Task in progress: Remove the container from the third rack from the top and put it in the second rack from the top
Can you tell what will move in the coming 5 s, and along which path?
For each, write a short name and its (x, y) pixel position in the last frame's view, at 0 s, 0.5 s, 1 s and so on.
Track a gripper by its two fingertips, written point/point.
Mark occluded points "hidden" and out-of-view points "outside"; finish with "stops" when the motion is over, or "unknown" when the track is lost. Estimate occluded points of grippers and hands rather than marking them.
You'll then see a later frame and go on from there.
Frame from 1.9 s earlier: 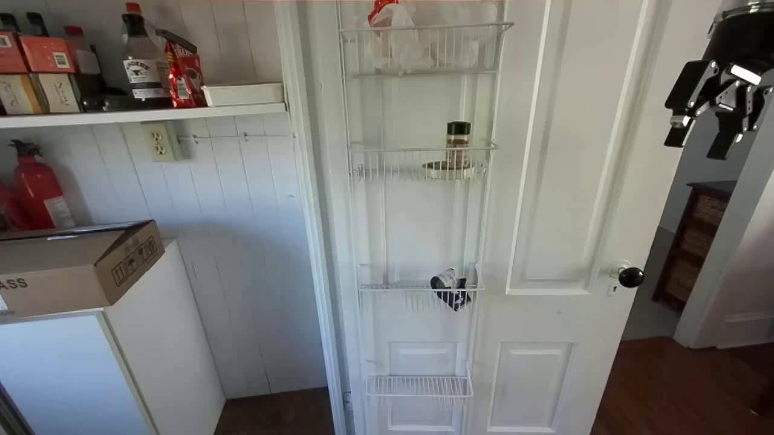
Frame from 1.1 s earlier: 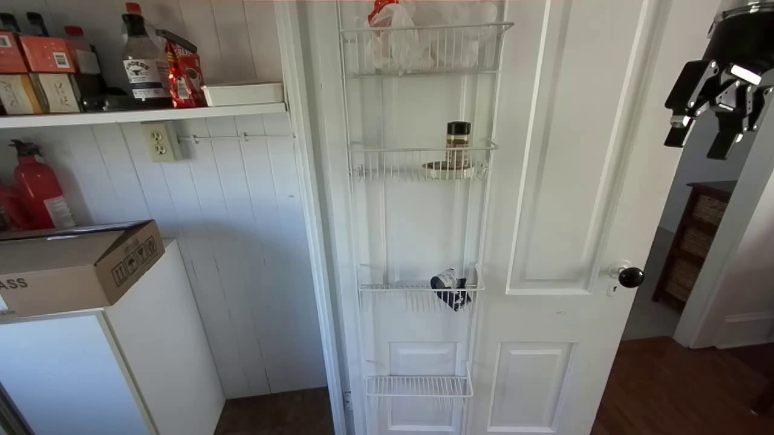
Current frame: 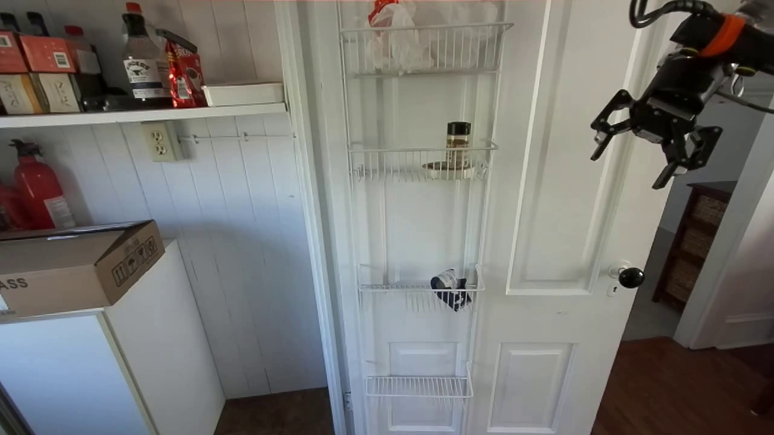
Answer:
gripper: (653, 187)/(596, 161) (632, 179)/(577, 151) (629, 179)/(573, 150) (590, 154)/(544, 127) (528, 139)/(505, 119) (497, 140)/(487, 123) (484, 135)/(480, 123) (471, 134)/(471, 124) (463, 133)/(465, 125) (457, 136)/(460, 129) (453, 134)/(456, 129)

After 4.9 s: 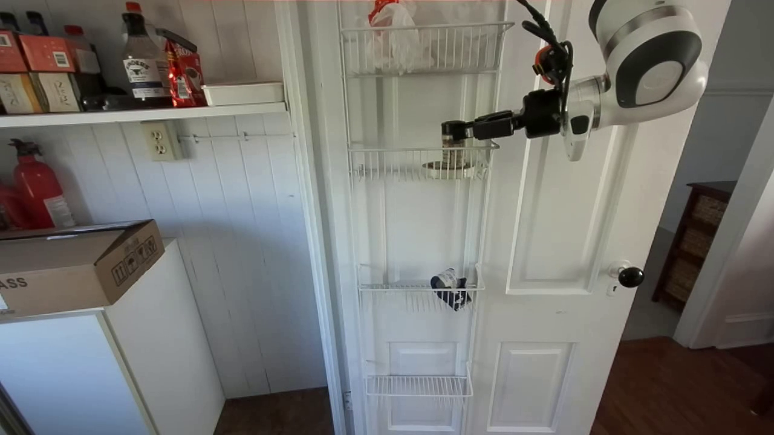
spice jar with black lid: (453, 145) (470, 133) (487, 120) (506, 108) (549, 99) (589, 54) (594, 9) (550, 1) (523, 4) (503, 8) (485, 13)
gripper: (454, 134)/(456, 129) (460, 119)/(461, 115) (486, 97)/(483, 93) (514, 94)/(507, 89) (563, 86)/(548, 82) (607, 37)/(582, 40) outside outside outside outside outside

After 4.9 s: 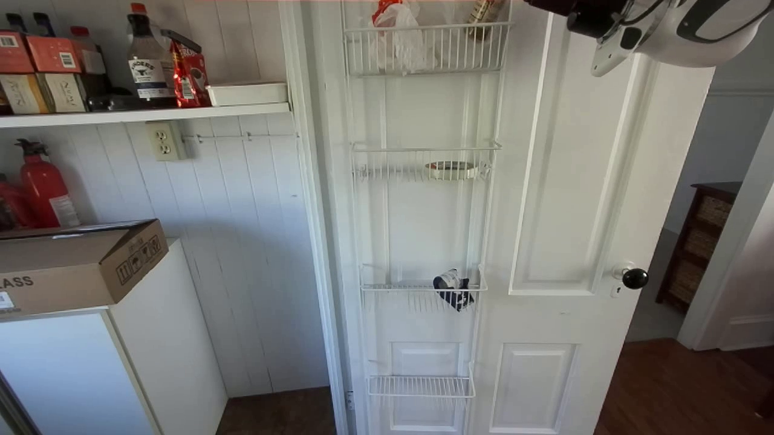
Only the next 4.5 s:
spice jar with black lid: (486, 12) (479, 19) (478, 26) (480, 33) (482, 34) stops
gripper: outside outside (485, 2)/outside (485, 7)/(484, 8) (490, 5)/(488, 8) (509, 3)/(499, 7) (556, 14)/(532, 1) (604, 17)/outside (646, 25)/outside (676, 20)/outside

